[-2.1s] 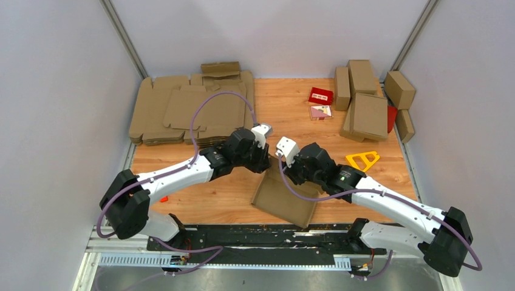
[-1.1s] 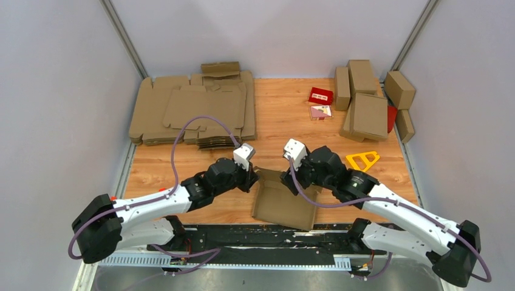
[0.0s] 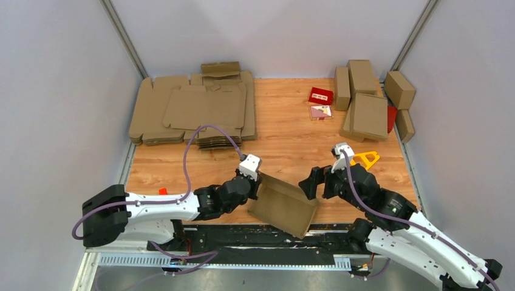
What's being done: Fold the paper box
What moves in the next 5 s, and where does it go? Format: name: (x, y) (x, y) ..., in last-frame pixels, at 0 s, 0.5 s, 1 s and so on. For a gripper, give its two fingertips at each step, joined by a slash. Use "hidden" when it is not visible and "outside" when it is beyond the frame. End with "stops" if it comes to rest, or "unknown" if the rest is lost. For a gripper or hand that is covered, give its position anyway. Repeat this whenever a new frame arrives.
brown cardboard box: (283, 205) (277, 181) (273, 169) (275, 170) (276, 169) (274, 170) (275, 177) (275, 182) (275, 185) (275, 188) (274, 191)
robot's left gripper: (261, 178)/(261, 178) (243, 155)/(243, 155) (247, 154)/(247, 154) (250, 152)/(250, 152) (249, 153)/(249, 153) (249, 154)/(249, 154) (249, 159)/(249, 159) (251, 163)/(251, 163) (251, 165)/(251, 165) stops
robot's right gripper: (300, 183)/(322, 176) (302, 179)/(324, 175) (297, 165)/(316, 160) (296, 157)/(309, 152) (298, 149)/(301, 148) (297, 154)/(300, 154) (292, 165)/(309, 162) (297, 168)/(316, 161) (294, 172)/(308, 171) (290, 185)/(309, 186) (289, 164)/(307, 163)

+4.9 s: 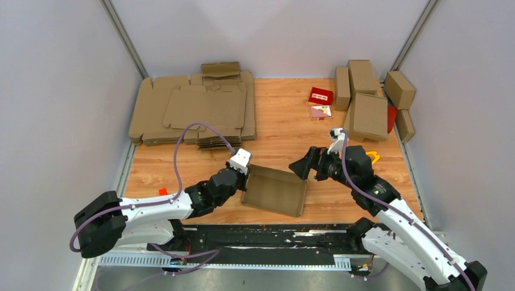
brown cardboard box: (274, 191) (273, 195) (272, 196) (270, 198) (267, 200) (264, 201) (268, 194) stops
robot's left gripper: (250, 169)/(250, 169) (250, 171)/(250, 171) (248, 176)/(248, 176) (243, 185)/(244, 186) (235, 188)/(240, 189) (238, 191)/(238, 191) (241, 183)/(244, 184) (225, 180)/(244, 185) (210, 172)/(231, 175) (224, 167)/(243, 170) (234, 175)/(247, 177)
robot's right gripper: (290, 166)/(308, 164) (285, 178)/(300, 178) (281, 180)/(297, 172) (273, 194)/(285, 182) (271, 203)/(281, 188) (269, 204)/(278, 190) (268, 198)/(281, 183) (270, 200)/(283, 184) (266, 205)/(281, 187) (263, 209)/(277, 190) (264, 214)/(276, 194)

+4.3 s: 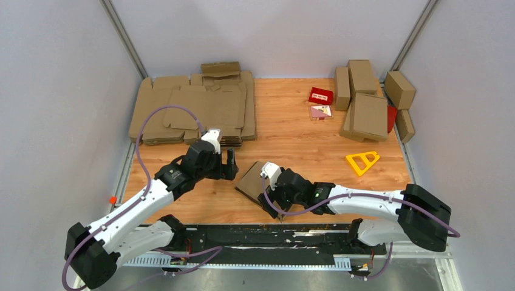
robot's left gripper: (216, 166)/(237, 169) (232, 172)/(248, 175) (239, 176)/(249, 178) (239, 176)/(248, 178) (238, 181)/(246, 182) (244, 183)/(247, 183) (245, 177)/(246, 177) (249, 171)/(250, 172) (250, 170)/(251, 170) (244, 160)/(254, 164) (231, 172)/(231, 172)
robot's right gripper: (264, 209)/(278, 190) (262, 211)/(276, 192) (266, 219)/(278, 199) (274, 202)/(293, 192) (288, 207)/(300, 208) (289, 203)/(293, 203) (285, 198)/(293, 198) (288, 189)/(309, 185) (284, 187)/(295, 183) stops

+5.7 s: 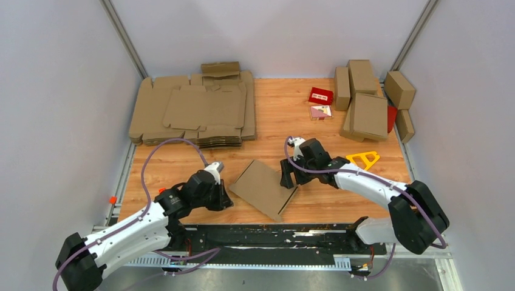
brown cardboard box: (263, 190) (263, 190) (261, 189) (258, 188) (259, 185) (256, 183) (255, 183) (255, 181) (261, 176) (266, 169) (271, 163)
robot's left gripper: (232, 203)/(232, 203) (231, 202)/(231, 202) (231, 203)/(231, 203) (232, 210)/(232, 210) (236, 208)/(236, 208) (239, 205)/(239, 205) (240, 203)/(240, 203) (241, 194)/(241, 194) (247, 187)/(247, 187) (256, 176)/(256, 176) (265, 166)/(265, 166)
robot's right gripper: (281, 183)/(296, 177) (277, 188)/(289, 180) (267, 198)/(274, 192) (270, 191)/(276, 186) (277, 178)/(282, 176) (274, 175)/(279, 173) (272, 175)/(277, 172) (271, 174)/(276, 172) (272, 172)/(280, 168) (276, 162)/(285, 159) (280, 172)/(284, 171)

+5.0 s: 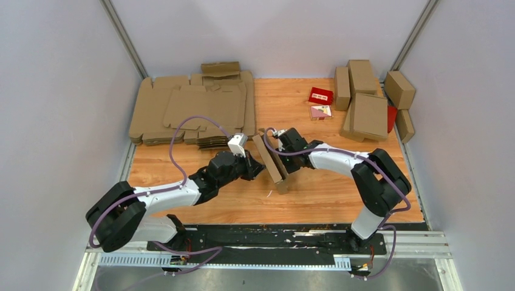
brown cardboard box: (271, 162) (272, 167) (272, 171) (270, 175) (268, 175) (268, 175) (268, 175) (268, 175) (269, 175) (273, 176) (273, 183)
robot's left gripper: (265, 166)/(265, 166) (268, 171)/(268, 171) (263, 172)/(269, 173) (259, 171)/(269, 171) (259, 171)/(269, 171) (260, 170)/(270, 170) (259, 171)/(269, 170) (259, 171)/(269, 171) (259, 171)/(269, 171) (232, 159)/(246, 159) (238, 150)/(250, 154)
robot's right gripper: (280, 173)/(284, 171) (280, 180)/(284, 178) (279, 182)/(284, 179) (278, 184)/(283, 182) (275, 185)/(280, 182) (278, 183)/(284, 181) (279, 170)/(286, 167) (272, 180)/(285, 172) (270, 191)/(281, 181) (282, 188)/(289, 183) (286, 200)/(292, 194)

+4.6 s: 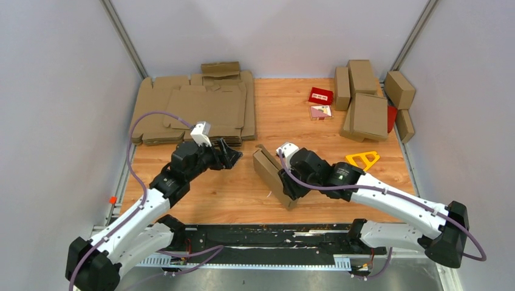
brown cardboard box: (275, 178) (272, 185) (271, 186) (273, 187) (275, 187) stops
robot's left gripper: (227, 153)/(242, 153) (239, 148)/(251, 153) (241, 159)/(251, 163) (244, 158)/(252, 163) (244, 158)/(252, 163) (240, 156)/(251, 162) (245, 151)/(254, 157) (253, 152)/(258, 158) (252, 154)/(259, 160) stops
robot's right gripper: (285, 191)/(292, 186) (284, 199)/(290, 194) (280, 200)/(288, 191) (269, 193)/(281, 181) (268, 185)/(274, 179) (272, 186)/(277, 180) stops

